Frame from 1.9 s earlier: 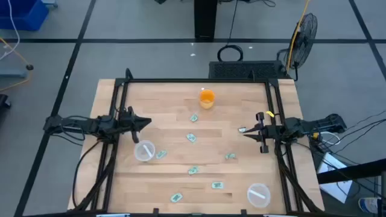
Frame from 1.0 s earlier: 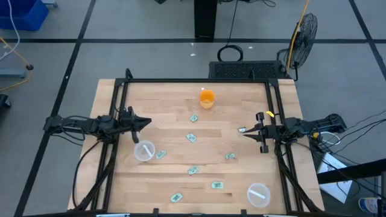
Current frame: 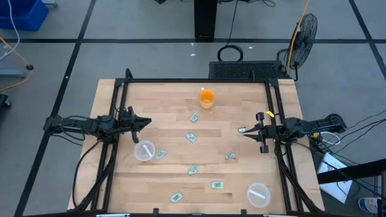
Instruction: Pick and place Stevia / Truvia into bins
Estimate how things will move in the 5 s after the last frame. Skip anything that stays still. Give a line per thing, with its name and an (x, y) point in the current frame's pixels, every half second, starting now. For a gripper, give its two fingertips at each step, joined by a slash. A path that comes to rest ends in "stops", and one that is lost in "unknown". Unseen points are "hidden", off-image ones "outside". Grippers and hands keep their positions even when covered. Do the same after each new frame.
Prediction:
robot's left gripper: (151, 120)/(152, 121) (151, 120)/(152, 121) (151, 120)/(152, 121) (151, 120)/(152, 121) (151, 117)/(151, 119) (149, 113)/(149, 114) (150, 115)/(150, 116) (154, 118)/(154, 121) (162, 120)/(162, 126) (168, 124)/(169, 130) (169, 124)/(169, 130)

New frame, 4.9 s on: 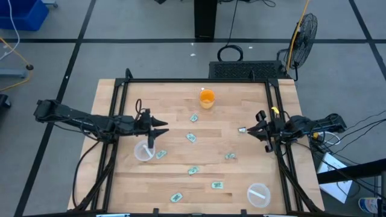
robot's right gripper: (247, 132)/(247, 131) (247, 123)/(247, 120) (242, 129)/(243, 126) (239, 133)/(240, 130) (240, 132)/(242, 130) (239, 126)/(240, 123) (239, 129)/(241, 124) (238, 128)/(239, 126) (233, 126)/(233, 126) (238, 162)/(238, 162) (261, 194)/(262, 194)

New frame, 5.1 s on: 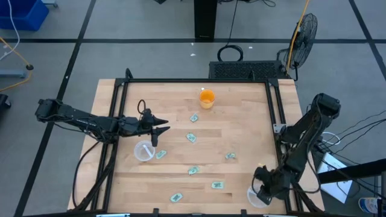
robot's left gripper: (169, 122)/(170, 127) (168, 120)/(170, 125) (168, 119)/(170, 124) (168, 119)/(170, 124) (169, 117)/(171, 122) (166, 121)/(168, 127) (167, 144)/(167, 150) (165, 149)/(166, 155) (165, 148)/(165, 152) (168, 145)/(168, 147) (150, 143)/(150, 145)
robot's right gripper: (261, 197)/(262, 196) (259, 193)/(259, 193) (258, 195)/(259, 192) (256, 197)/(256, 194) (240, 165)/(239, 161) (233, 146)/(234, 142) (230, 140)/(231, 136) (228, 138)/(229, 134) stops

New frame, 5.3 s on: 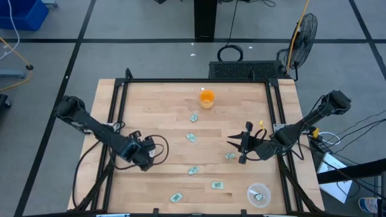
robot's left gripper: (148, 149)/(148, 150) (147, 150)/(148, 153) (148, 150)/(150, 154) (158, 142)/(160, 146) (190, 122)/(192, 126) (193, 114)/(195, 117) (193, 113)/(197, 120) (192, 113)/(196, 120) (193, 115)/(195, 118) (190, 115)/(191, 116) (160, 140)/(160, 140)
robot's right gripper: (227, 141)/(228, 137) (227, 141)/(228, 137) (227, 141)/(228, 137) (227, 146)/(227, 142) stops

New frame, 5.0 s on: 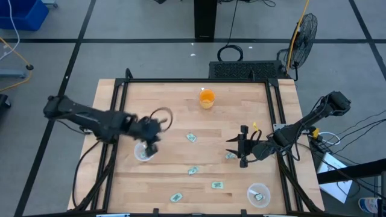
robot's left gripper: (160, 140)/(160, 140) (148, 155)/(148, 155) (145, 147)/(146, 148) (147, 148)/(149, 151) (152, 149)/(154, 153) (161, 143)/(163, 148) (163, 142)/(165, 147) (163, 142)/(166, 147) (164, 142)/(166, 147) (164, 140)/(166, 145) (166, 129)/(169, 134)
robot's right gripper: (226, 149)/(226, 141) (226, 153)/(226, 146) (225, 153)/(225, 146) (225, 153)/(225, 146) (221, 158)/(220, 150) (226, 159)/(226, 153) (227, 158)/(227, 152) (233, 156)/(233, 154) (225, 156)/(225, 156) (247, 189)/(247, 189) (256, 194)/(257, 193)

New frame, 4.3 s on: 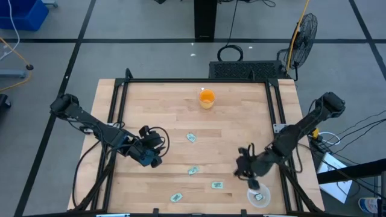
robot's left gripper: (164, 142)/(166, 147) (164, 133)/(167, 137) (168, 128)/(171, 133) (169, 129)/(171, 134) (173, 128)/(175, 133) (192, 135)/(194, 140) (191, 134)/(193, 139) (186, 133)/(186, 138) (187, 134)/(187, 139) (187, 134)/(187, 134) (189, 134)/(189, 134)
robot's right gripper: (234, 175)/(234, 175) (259, 196)/(259, 195) (256, 194)/(257, 192) (259, 200)/(260, 197) (245, 185)/(244, 181) (233, 143)/(234, 139) (234, 134)/(235, 131) (234, 136)/(234, 133) stops

